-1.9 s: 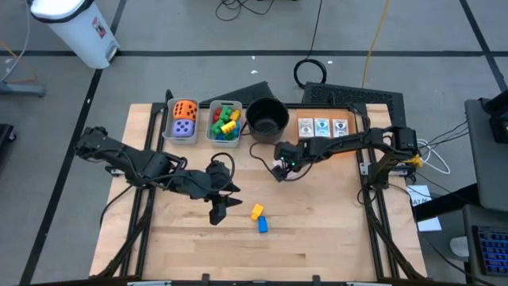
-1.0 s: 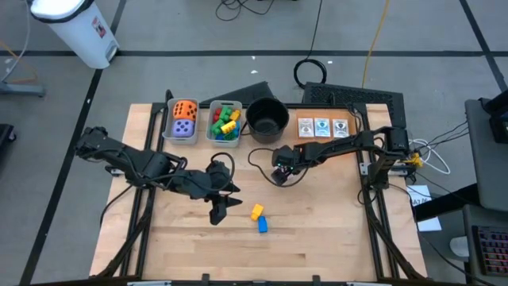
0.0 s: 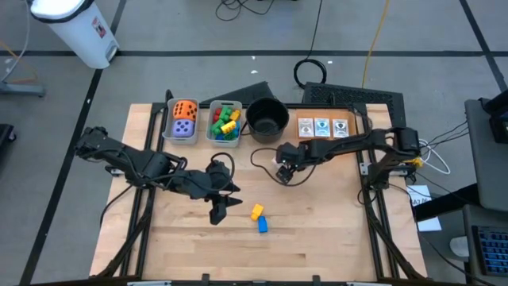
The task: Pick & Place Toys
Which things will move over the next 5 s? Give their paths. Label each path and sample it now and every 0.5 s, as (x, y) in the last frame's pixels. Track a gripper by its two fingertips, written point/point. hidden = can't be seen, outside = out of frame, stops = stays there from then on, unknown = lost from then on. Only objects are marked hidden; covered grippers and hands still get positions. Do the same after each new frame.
pink playing card box: (285, 163) (287, 145) (310, 138) (318, 131) (317, 130) (315, 137) (314, 139) (314, 140) (317, 140) stops
robot's left gripper: (241, 191)/(243, 202) (242, 190)/(244, 201) (244, 182)/(247, 193) (246, 174)/(249, 184) (248, 165)/(251, 175) stops
robot's right gripper: (284, 172)/(293, 162) (283, 159)/(292, 148) (312, 148)/(319, 134) (318, 139)/(322, 126) (321, 137)/(323, 124) (320, 143)/(320, 130) (320, 146)/(320, 132) stops

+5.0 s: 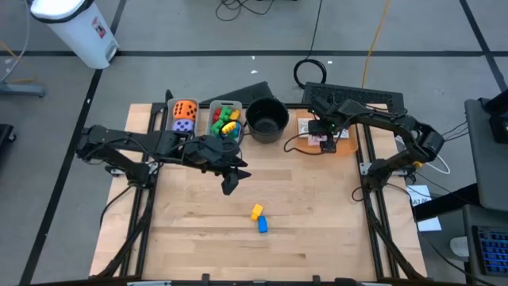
robot's left gripper: (248, 165)/(252, 174) (248, 165)/(252, 174) (248, 165)/(252, 174) (250, 165)/(253, 174) (250, 165)/(253, 174) (250, 165)/(253, 174) (250, 162)/(254, 171) (248, 178)/(250, 188) (240, 217)/(242, 228) (251, 230)/(256, 239) (259, 220)/(265, 228)
robot's right gripper: (323, 145)/(323, 130) (325, 143)/(326, 126) (321, 131)/(323, 119) (321, 129)/(323, 120) (319, 133)/(321, 123) (324, 138)/(325, 129) (313, 123)/(316, 113) (289, 144)/(292, 135) (277, 194)/(276, 188) (292, 250)/(282, 243) (321, 282)/(308, 267)

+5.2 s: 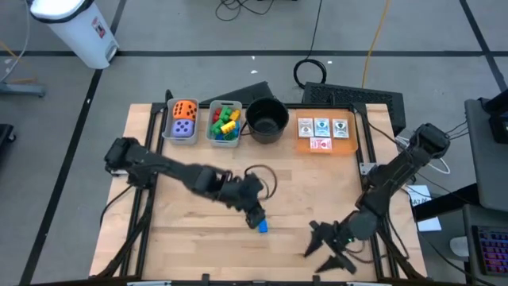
yellow toy block: hidden (256, 211) (256, 211) (256, 211) (256, 211) (255, 213) (255, 211) (253, 190) (258, 182) (265, 177) (272, 173)
robot's left gripper: (260, 204)/(265, 212) (258, 186)/(260, 196) (252, 186)/(251, 195) (263, 192)/(261, 201) (264, 202)/(262, 210) (256, 210)/(254, 217) (253, 216)/(253, 218) (253, 200)/(253, 201) (235, 165)/(235, 165) (253, 176)/(253, 177) (276, 180)/(276, 181)
robot's right gripper: (315, 273)/(305, 259) (290, 227)/(289, 214) (291, 226)/(292, 214) (299, 231)/(301, 219) (302, 231)/(304, 219) (302, 230)/(304, 219) (301, 229)/(303, 218) (301, 229)/(303, 218) (288, 220)/(288, 210) (278, 178)/(273, 177) (279, 171)/(272, 174)

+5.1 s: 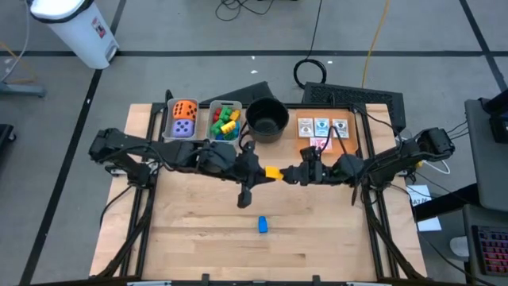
yellow toy block: (274, 172) (274, 171) (274, 170) (274, 168) (274, 167) (273, 166) (273, 165) stops
robot's left gripper: (276, 180)/(276, 180) (276, 173)/(276, 174) (277, 175)/(276, 176) (277, 175)/(277, 176) (276, 174)/(276, 177) (277, 169)/(276, 182) (272, 171)/(271, 186) (266, 169)/(265, 184) (263, 164)/(262, 179) (256, 153)/(257, 169) (266, 150)/(267, 165)

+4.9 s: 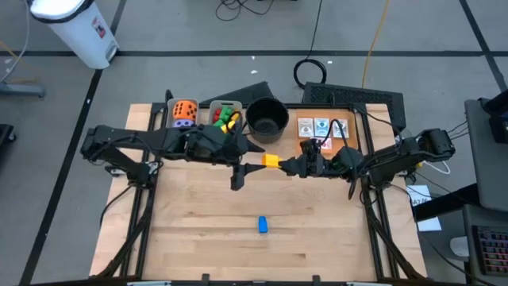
yellow toy block: (271, 161) (272, 163) (272, 162) (273, 162) (272, 160) (260, 143) (239, 122) (227, 124) (228, 128) (229, 131) (229, 132)
robot's left gripper: (266, 150)/(267, 165) (274, 157)/(274, 172) (274, 158)/(274, 170) (274, 160)/(274, 169) (274, 161)/(274, 170) (261, 140)/(262, 149) (239, 121)/(241, 127) (226, 124)/(229, 129) (228, 130)/(231, 135) (226, 128)/(230, 135) (222, 128)/(227, 136)
robot's right gripper: (278, 163)/(274, 164) (277, 165)/(274, 166) (278, 165)/(275, 165) (279, 164)/(274, 165) (283, 162)/(275, 164) (283, 159)/(275, 161) (281, 166)/(273, 165) (279, 173)/(272, 172) stops

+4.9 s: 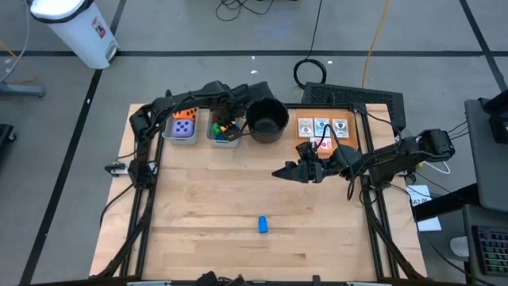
robot's left gripper: (224, 128)/(229, 136) (224, 123)/(229, 130) (224, 141)/(225, 150) (225, 167)/(226, 178) (224, 173)/(225, 185) (224, 171)/(226, 182) (237, 184)/(239, 196) (250, 215)/(250, 227) (268, 234)/(269, 246) (267, 241)/(274, 248) (269, 230)/(277, 234)
robot's right gripper: (279, 175)/(272, 174) (279, 175)/(272, 174) (268, 199)/(264, 187) (264, 182)/(264, 176) (264, 177)/(264, 177) (267, 171)/(267, 171) (268, 173)/(268, 173) (269, 177)/(269, 176) (292, 231)/(291, 225) (310, 241)/(303, 234) (311, 242)/(304, 234)

